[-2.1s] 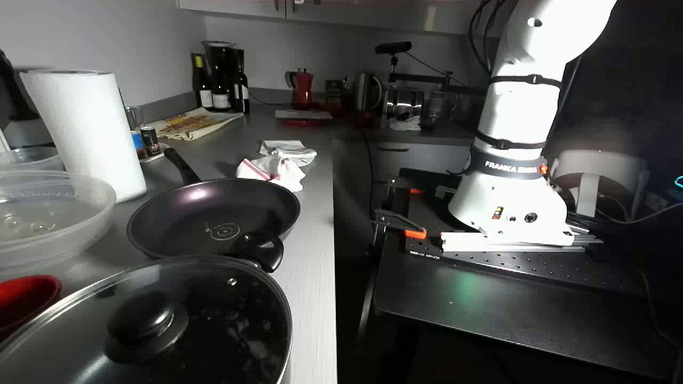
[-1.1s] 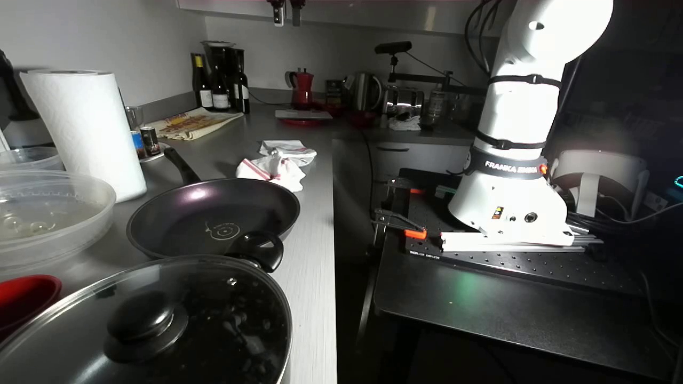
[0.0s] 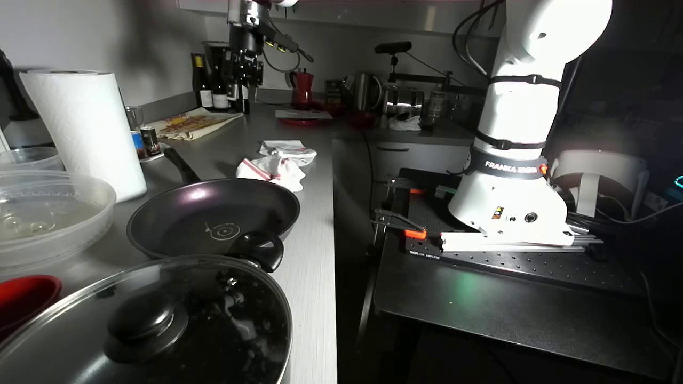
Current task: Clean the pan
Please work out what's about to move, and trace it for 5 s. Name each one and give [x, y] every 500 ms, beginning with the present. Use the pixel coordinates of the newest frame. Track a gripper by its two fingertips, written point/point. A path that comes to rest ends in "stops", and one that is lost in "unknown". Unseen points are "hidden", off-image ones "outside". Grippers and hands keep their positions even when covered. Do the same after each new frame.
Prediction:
white towel with red stripes: [271, 173] [271, 173] [272, 173] [273, 174] [274, 174] [274, 174] [274, 174] [273, 174] [268, 173] [258, 168] [240, 147]
gripper: [251, 101]/[233, 101] [260, 130]/[241, 132] [278, 153]/[257, 156] [289, 163]/[266, 167] [299, 158]/[276, 164] [298, 159]/[274, 164] [298, 170]/[274, 175] [296, 176]/[274, 180] [286, 179]/[278, 180] [275, 173]/[271, 174] [257, 142]/[254, 143]

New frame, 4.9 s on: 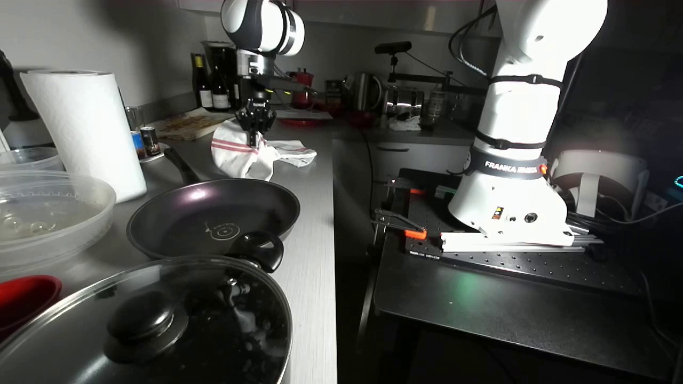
white towel with red stripes: [243, 150] [220, 128] [193, 128] [203, 158] [218, 185] [211, 201] [192, 212] [187, 214] [196, 210] [202, 209] [206, 210]
gripper: [259, 147]/[256, 148] [240, 117]/[236, 118] [216, 114]/[215, 115] [224, 138]/[224, 139] [239, 162]/[239, 163] [227, 177]/[227, 179] [207, 193]/[206, 196] [208, 200]/[207, 203] [213, 197]/[212, 199] [224, 198]/[224, 201] [220, 200]/[222, 203]

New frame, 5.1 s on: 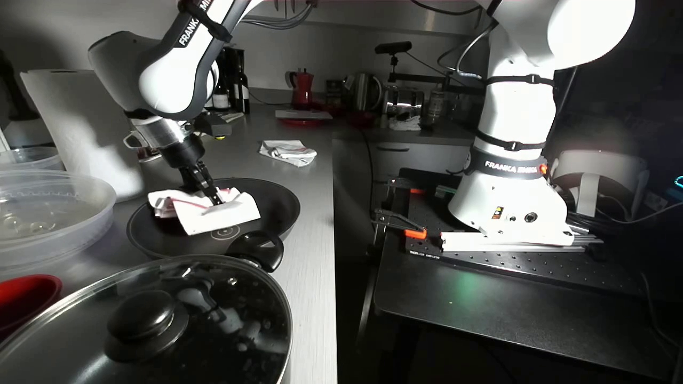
white towel with red stripes: [206, 210] [203, 221] [201, 231] [207, 236] [217, 238] [221, 237] [222, 237] [223, 236] [226, 224] [229, 213] [230, 206]
gripper: [219, 201]/[220, 204] [206, 212]/[209, 214] [202, 221]/[207, 223] [204, 232]/[210, 233] [213, 244]/[221, 244] [225, 249]/[233, 248] [227, 248]/[235, 248] [229, 239]/[235, 240] [230, 218]/[234, 220] [237, 202]/[239, 205] [232, 199]/[234, 202]

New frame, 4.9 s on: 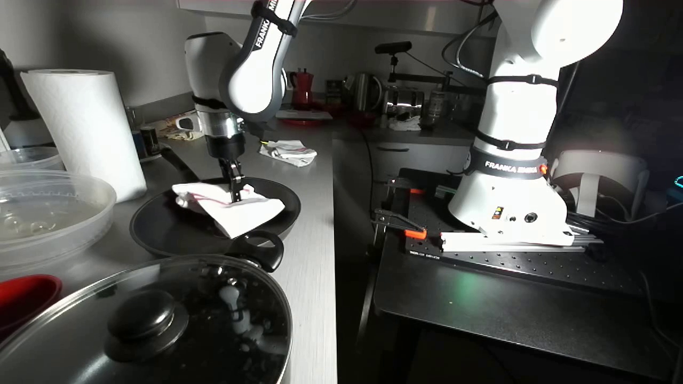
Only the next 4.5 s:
white towel with red stripes: [231, 207] [227, 202] [228, 178] [245, 151] [256, 145] [257, 155] [254, 167] [255, 173] stops
gripper: [235, 200]/[236, 202] [230, 191]/[231, 194] [241, 160]/[242, 163] [262, 136]/[261, 138] [276, 127]/[274, 128] [273, 143]/[271, 144] [267, 162]/[266, 163] [268, 172]/[266, 173] [271, 172]/[264, 178] [273, 164]/[260, 175]

